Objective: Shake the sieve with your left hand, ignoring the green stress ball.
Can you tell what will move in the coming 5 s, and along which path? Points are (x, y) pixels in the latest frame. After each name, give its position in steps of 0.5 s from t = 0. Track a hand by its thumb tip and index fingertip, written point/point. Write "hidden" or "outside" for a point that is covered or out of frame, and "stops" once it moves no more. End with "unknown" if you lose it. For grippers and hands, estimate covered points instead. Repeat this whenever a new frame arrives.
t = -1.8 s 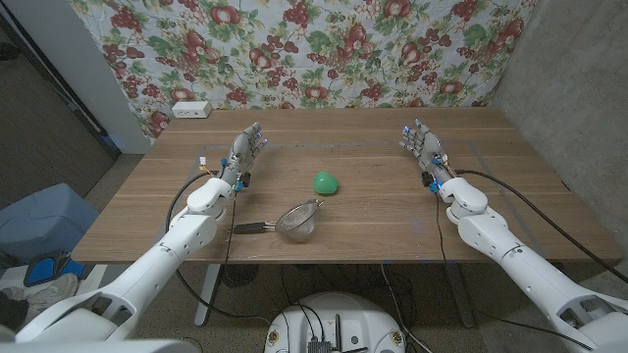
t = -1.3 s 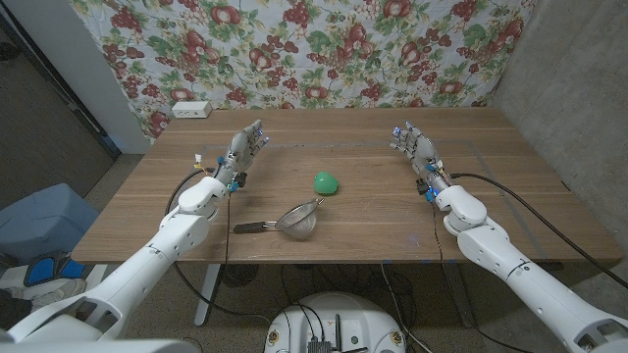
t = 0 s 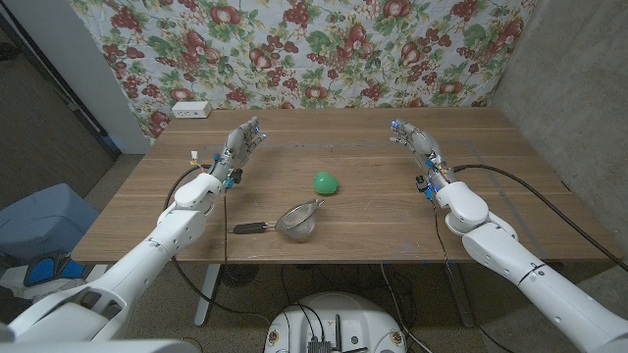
right robot hand: (391, 139)/(396, 121) (390, 139)/(393, 120) (389, 138)/(390, 120) (386, 139)/(386, 121) (383, 141)/(381, 124) (379, 144)/(375, 128) (376, 147)/(370, 132) (372, 150)/(365, 135) (367, 153)/(358, 139) (366, 157)/(354, 144) (365, 162)/(350, 150)

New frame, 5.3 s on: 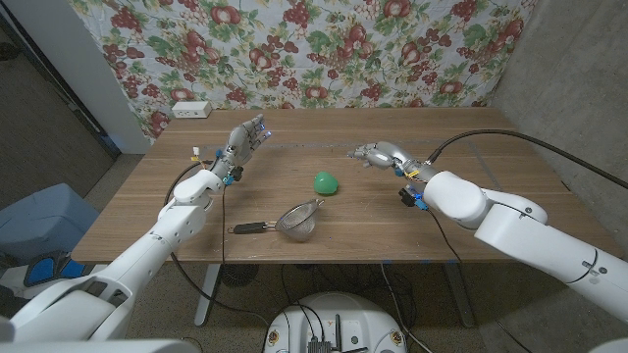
right robot hand: (364, 166)/(348, 154) (362, 171)/(345, 161) (358, 174)/(341, 165) (352, 174)/(335, 169) (346, 174)/(332, 174) (342, 176)/(331, 179) (339, 179)/(330, 184) (336, 182)/(328, 189) (331, 184)/(323, 192) (326, 186)/(317, 192) (321, 188)/(311, 193)

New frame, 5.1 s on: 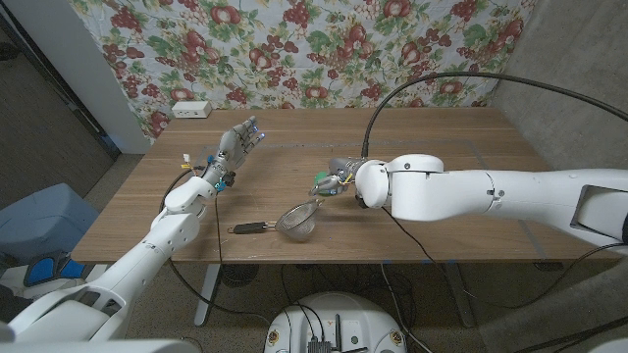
metal sieve with black handle: (285, 223) (285, 223) (285, 223) (285, 222) (287, 221) (290, 221) (297, 219) (308, 230) (322, 250) (321, 236) (321, 221)
right robot hand: (320, 188)/(310, 193) (320, 194)/(310, 198) (320, 198)/(311, 202) (322, 201)/(313, 206) (324, 204)/(317, 208) (326, 208)/(321, 209) (331, 213)/(326, 211) (336, 214)/(331, 212) (340, 209)/(334, 209) (343, 197)/(338, 196) (345, 186)/(342, 182)

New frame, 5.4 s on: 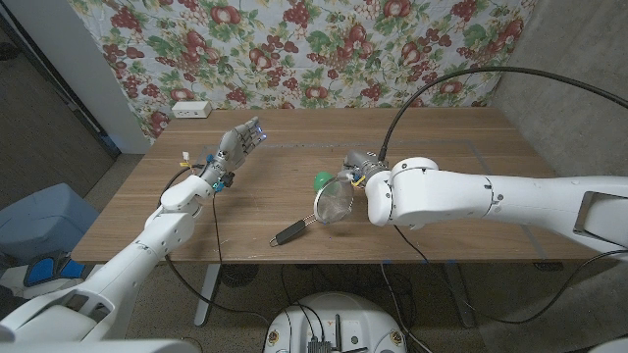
metal sieve with black handle: (321, 210) (323, 203) (325, 197) (327, 190) (328, 183) (327, 177) (325, 172) (323, 167) (321, 162) (320, 157) (320, 154)
left robot hand: (247, 126)/(257, 119) (255, 127)/(265, 120) (262, 128)/(272, 121) (269, 130)/(280, 123) (274, 131)/(284, 126) (277, 133)/(288, 129) (280, 135)/(291, 131) (282, 136)/(293, 133) (283, 140)/(297, 136) (285, 144)/(300, 139) (288, 148)/(303, 143)
right robot hand: (347, 177)/(345, 172) (347, 171)/(348, 165) (348, 164)/(351, 158) (349, 157)/(352, 151) (350, 151)/(353, 144) (350, 145)/(353, 138) (350, 139)/(353, 133) (349, 134)/(352, 128) (348, 129)/(351, 124) (347, 125)/(350, 119) (348, 122)/(351, 116)

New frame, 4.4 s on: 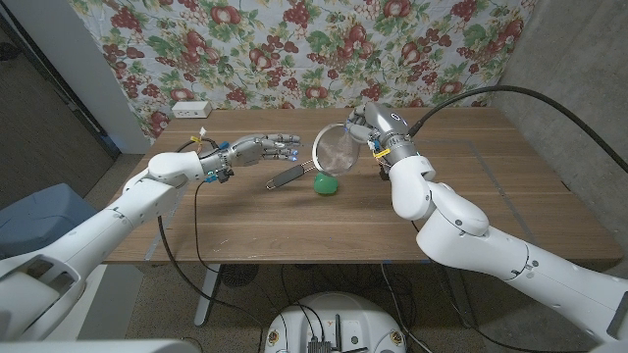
metal sieve with black handle: (320, 158) (320, 155) (321, 151) (321, 148) (323, 147) (325, 147) (326, 148) (326, 149) (327, 147) stops
left robot hand: (285, 143)/(299, 138) (288, 148)/(302, 142) (291, 152)/(306, 147) (293, 156)/(308, 151) (296, 160)/(305, 156) (298, 162)/(304, 161) (299, 162)/(305, 165) (299, 161)/(306, 166) (299, 159)/(306, 166) stops
right robot hand: (347, 126)/(350, 120) (348, 123)/(351, 116) (349, 119)/(352, 113) (349, 117)/(352, 110) (351, 116)/(353, 109) (352, 115)/(354, 109) (353, 115)/(355, 109) (355, 116)/(357, 109) (356, 118)/(358, 107) (356, 119)/(360, 105) (354, 119)/(362, 103)

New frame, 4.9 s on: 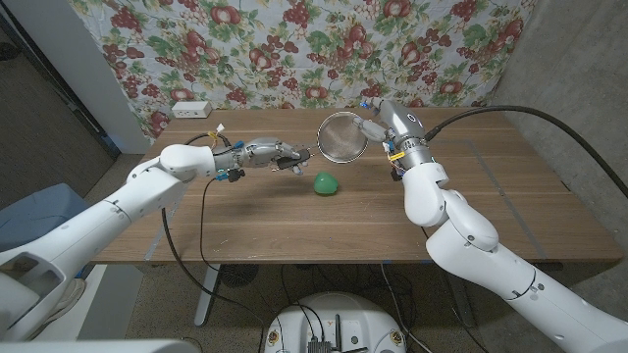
metal sieve with black handle: (326, 144) (322, 140) (317, 135) (313, 133) (309, 131) (304, 131) (297, 134) (290, 136) (289, 136) (290, 133) (294, 122)
left robot hand: (298, 156)/(305, 163) (296, 152)/(303, 160) (292, 148)/(299, 155) (290, 146)/(297, 153) (287, 145)/(293, 151) (284, 145)/(290, 151) (280, 146)/(286, 152) (276, 148)/(282, 154) (274, 147)/(280, 153) (275, 144)/(281, 151) (278, 137)/(284, 144)
right robot hand: (354, 120)/(362, 103) (354, 116)/(363, 101) (355, 113)/(363, 101) (360, 112)/(363, 101) (366, 119)/(365, 104) (370, 124)/(367, 106) (371, 126)/(371, 107) (372, 128)/(374, 109) (373, 128)/(377, 108) stops

